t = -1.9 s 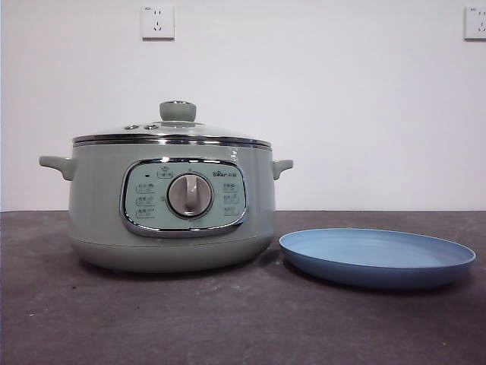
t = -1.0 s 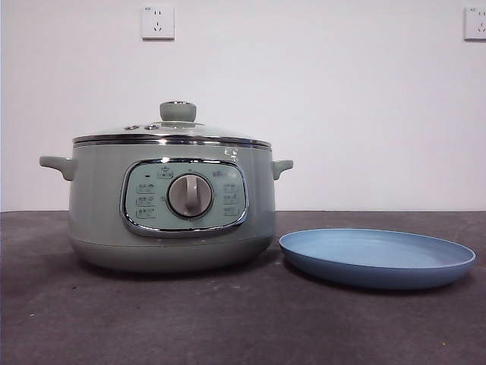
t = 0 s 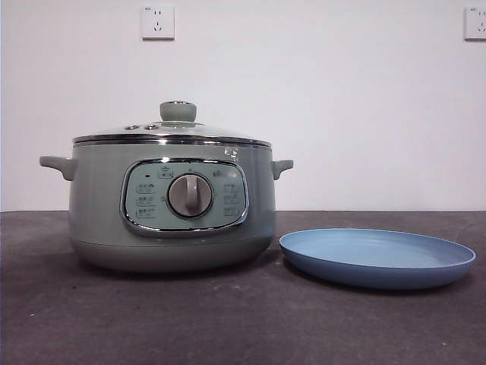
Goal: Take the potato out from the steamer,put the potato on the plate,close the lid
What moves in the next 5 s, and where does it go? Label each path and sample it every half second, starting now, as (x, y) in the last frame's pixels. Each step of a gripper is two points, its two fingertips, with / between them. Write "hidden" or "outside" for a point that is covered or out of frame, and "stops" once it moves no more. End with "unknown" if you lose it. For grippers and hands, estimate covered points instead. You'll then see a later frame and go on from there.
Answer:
glass lid with knob: (172, 131) (172, 131) (172, 131) (172, 131) (172, 131) (172, 131) (172, 131) (171, 113) (115, 29) hidden hidden
left gripper: outside outside outside (134, 50)/(176, 23) (158, 90)/(199, 75) (164, 117)/(207, 109) (171, 121)/(198, 117) (171, 97)/(192, 95) outside outside outside
right gripper: outside outside outside outside outside outside outside outside (345, 0)/(374, 42) (242, 12)/(294, 62) (178, 81)/(240, 109)

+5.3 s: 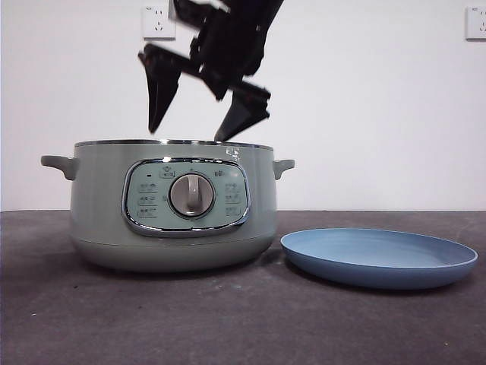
orange-brown potato: hidden hidden hidden hidden hidden (229, 54) (304, 65) (354, 138) (369, 218) (376, 240) (378, 240)
right gripper: (151, 132)/(216, 141) (152, 175)/(217, 178) (145, 192)/(208, 195) (149, 196)/(207, 199) (162, 168)/(213, 172) (202, 48)/(253, 58) (277, 61)/(329, 64) (326, 141)/(380, 135) (339, 222)/(393, 215) (345, 243)/(401, 238) (344, 218)/(406, 218)

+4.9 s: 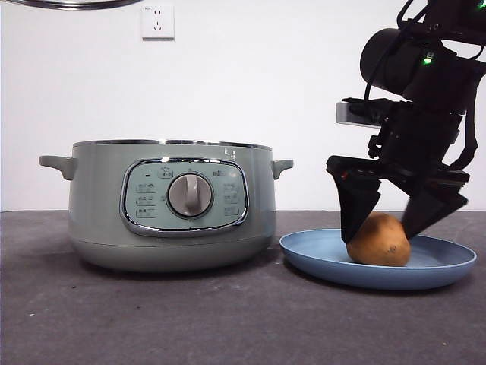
glass lid with knob: (74, 1) (112, 24) (148, 72) (170, 122) (172, 129) stops
left gripper: outside outside (166, 74)/(186, 72) (170, 107)/(193, 105) (169, 119)/(194, 115) (163, 113)/(194, 107) (156, 100)/(198, 87) outside outside outside outside
right gripper: (345, 243)/(405, 240) (343, 154)/(409, 161) outside outside outside outside outside outside outside outside outside

